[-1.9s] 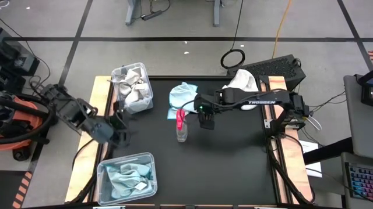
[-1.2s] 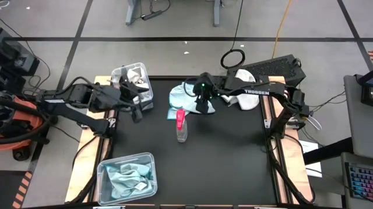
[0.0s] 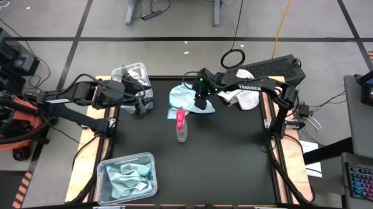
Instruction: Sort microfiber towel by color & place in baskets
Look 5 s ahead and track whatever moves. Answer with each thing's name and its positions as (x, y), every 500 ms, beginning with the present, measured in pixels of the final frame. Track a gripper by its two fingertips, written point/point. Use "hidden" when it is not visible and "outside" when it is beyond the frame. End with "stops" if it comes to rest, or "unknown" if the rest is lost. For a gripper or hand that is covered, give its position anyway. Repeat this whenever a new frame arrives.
robot's left gripper: (151, 88)/(156, 97) (152, 89)/(156, 98) (147, 81)/(154, 87) (144, 76)/(152, 80) (143, 76)/(151, 80) (141, 77)/(150, 81) (141, 76)/(149, 82) (143, 89)/(150, 97) (147, 95)/(153, 103) (150, 95)/(156, 103) (153, 97)/(158, 105)
robot's right gripper: (194, 99)/(196, 93) (196, 105)/(199, 100) (199, 122)/(199, 116) (202, 126)/(201, 120) (207, 132)/(206, 126) (206, 130)/(205, 125) (200, 125)/(199, 118) (189, 121)/(189, 114) (185, 110)/(188, 102) (185, 105)/(190, 97) (184, 108)/(188, 100)

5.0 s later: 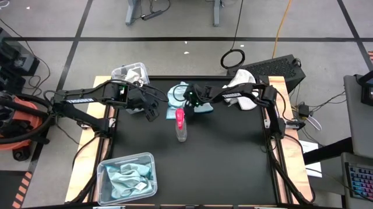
light blue microfiber towel: (187, 102) (186, 103) (190, 105) (193, 106) (196, 106) (198, 98) (204, 99) (207, 105) (207, 109) (207, 112) (205, 119)
robot's left gripper: (153, 97)/(158, 105) (152, 97)/(158, 105) (154, 97)/(160, 104) (154, 97)/(160, 104) (159, 95)/(165, 102) (161, 94)/(167, 101) (160, 95)/(166, 100) (159, 94)/(166, 99) (159, 94)/(166, 100) (165, 90)/(171, 97) (175, 93)/(179, 101)
robot's right gripper: (184, 108)/(188, 100) (187, 109)/(188, 106) (191, 110)/(191, 109) (196, 107)/(196, 106) (195, 103)/(195, 103) (199, 96)/(199, 95) (207, 98)/(207, 97) (209, 102)/(208, 101) (208, 107)/(208, 106) (211, 109)/(211, 108) (213, 114)/(212, 113)

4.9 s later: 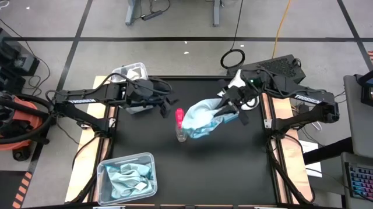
light blue microfiber towel: (206, 118) (202, 122) (201, 125) (202, 126) (204, 127) (205, 126) (206, 124) (176, 135) (141, 165) (133, 176) (132, 178)
robot's left gripper: (173, 91)/(178, 99) (185, 98)/(186, 108) (186, 107)/(184, 127) (194, 107)/(194, 128) (199, 109)/(198, 130) (201, 109)/(201, 125) (201, 113)/(201, 118) (177, 126)/(177, 127) (138, 161)/(138, 162) (132, 174)/(132, 175) (137, 174)/(136, 176)
robot's right gripper: (214, 114)/(213, 113) (212, 118)/(211, 117) (212, 121)/(211, 120) (203, 120)/(202, 118) (200, 116)/(199, 115) (197, 119)/(196, 117) (200, 123)/(196, 117) (212, 131)/(207, 121) (228, 126)/(224, 116) (236, 114)/(233, 103) (237, 114)/(235, 103)

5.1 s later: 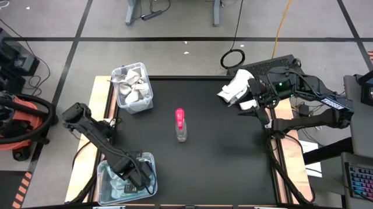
robot's left gripper: (137, 174)/(137, 176) (138, 169)/(138, 174) (139, 169)/(137, 178) (138, 160)/(137, 168) (149, 122)/(150, 131) (158, 86)/(162, 94) (170, 78)/(172, 86) (171, 70)/(173, 78) (174, 73)/(175, 81) (177, 80)/(177, 87) (177, 83)/(177, 91)
robot's right gripper: (237, 114)/(235, 104) (238, 114)/(235, 104) (237, 109)/(235, 98) (236, 101)/(236, 90) (234, 91)/(236, 81) (231, 87)/(235, 78) (230, 90)/(235, 83) (234, 96)/(240, 91) (239, 92)/(246, 88) (236, 94)/(246, 91) (237, 96)/(244, 93)

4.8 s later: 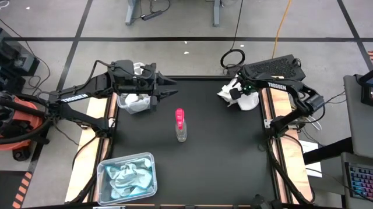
white microfiber towel: (240, 94) (232, 94) (224, 94) (219, 93) (216, 92) (213, 94) (209, 96) (198, 91) (169, 82) (140, 80) (136, 85)
robot's left gripper: (177, 83)/(177, 91) (177, 83)/(177, 91) (176, 80)/(177, 88) (188, 78)/(190, 86) (201, 72)/(206, 87) (211, 81)/(210, 96) (211, 90)/(210, 96) (200, 85)/(200, 86) (169, 74)/(169, 75) (140, 71)/(140, 72) (136, 79)/(136, 79)
robot's right gripper: (236, 95)/(245, 92) (238, 97)/(240, 97) (228, 99)/(228, 99) (221, 85)/(221, 85) (225, 81)/(225, 81) (213, 80)/(213, 80) (207, 83)/(207, 82) (210, 91)/(209, 87) (218, 96)/(216, 85) (222, 98)/(220, 88) (223, 107)/(220, 97)

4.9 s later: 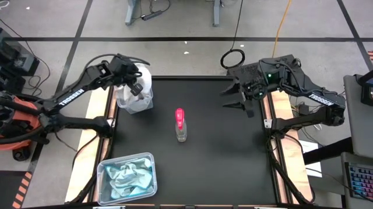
robot's left gripper: (136, 77)/(137, 77) (132, 87)/(133, 87) (134, 94)/(135, 94) (134, 91)/(136, 93) (131, 85)/(136, 89) (132, 77)/(137, 82) (129, 63)/(133, 70) (112, 74)/(115, 81) (106, 91)/(109, 95) (113, 100)/(116, 103) (118, 100)/(121, 103)
robot's right gripper: (222, 105)/(220, 95) (223, 112)/(220, 102) (222, 111)/(220, 101) (222, 111)/(220, 101) (223, 112)/(221, 102) (223, 112)/(221, 102) (232, 101)/(231, 90) (241, 97)/(241, 87) (234, 107)/(234, 98) (234, 109)/(236, 102) (233, 111)/(235, 106)

